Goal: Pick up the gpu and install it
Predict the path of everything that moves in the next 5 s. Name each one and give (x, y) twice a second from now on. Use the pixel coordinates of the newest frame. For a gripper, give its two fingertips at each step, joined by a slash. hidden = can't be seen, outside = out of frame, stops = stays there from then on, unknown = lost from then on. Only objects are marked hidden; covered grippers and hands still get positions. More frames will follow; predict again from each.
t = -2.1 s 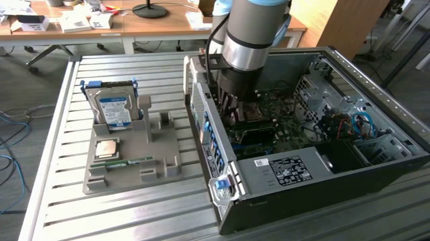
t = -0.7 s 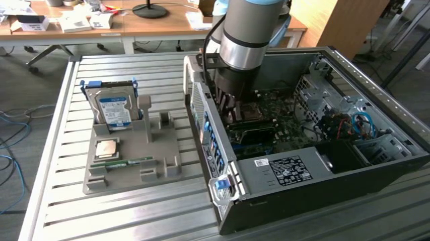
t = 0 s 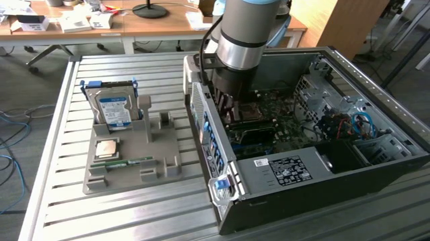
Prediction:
gripper: (220, 125)/(220, 125) (220, 125)/(220, 125) (220, 125)/(220, 125) (221, 124)/(221, 125) (223, 124)/(223, 124) (227, 124)/(227, 124) (229, 123)/(229, 123) (231, 122)/(231, 122) stops

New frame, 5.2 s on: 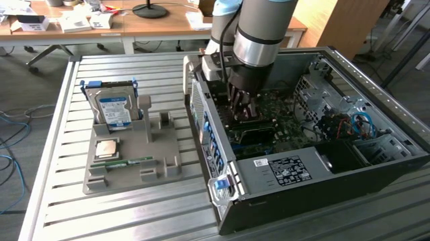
metal CPU socket lever: (233, 113) (235, 113) (237, 114) (238, 114) (240, 114) (241, 115) (242, 115) stops
gripper: (234, 121)/(234, 122) (236, 121)/(236, 121) (239, 121)/(239, 121) (242, 120)/(242, 121) (246, 120)/(246, 120) (249, 120)/(249, 120) stops

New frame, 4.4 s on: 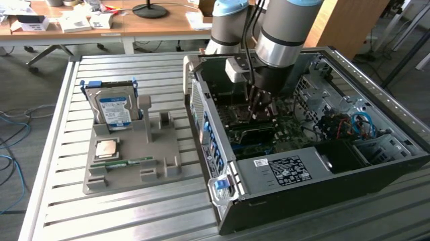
gripper: (251, 120)/(252, 120) (251, 121)/(251, 121) (250, 122)/(250, 122) (248, 123)/(248, 123) (247, 125)/(247, 125) stops

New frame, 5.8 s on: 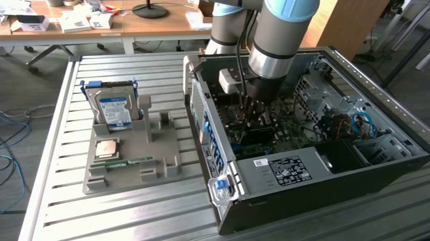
gripper: (246, 128)/(246, 128) (246, 128)/(246, 128) (246, 128)/(246, 128) (246, 128)/(246, 128) (246, 128)/(246, 128) (246, 128)/(246, 128) (246, 128)/(246, 128) (246, 128)/(246, 128) (247, 125)/(247, 126) (248, 123)/(248, 123) (249, 119)/(249, 119)

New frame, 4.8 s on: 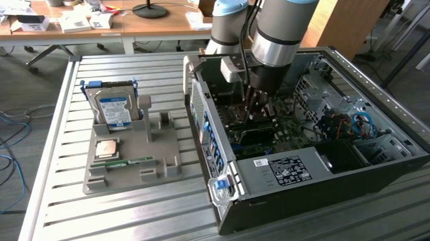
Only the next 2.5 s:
gripper: (248, 121)/(248, 121) (250, 116)/(250, 116) (251, 112)/(251, 113) (251, 112)/(251, 112) (254, 111)/(255, 111) (255, 111)/(255, 111)

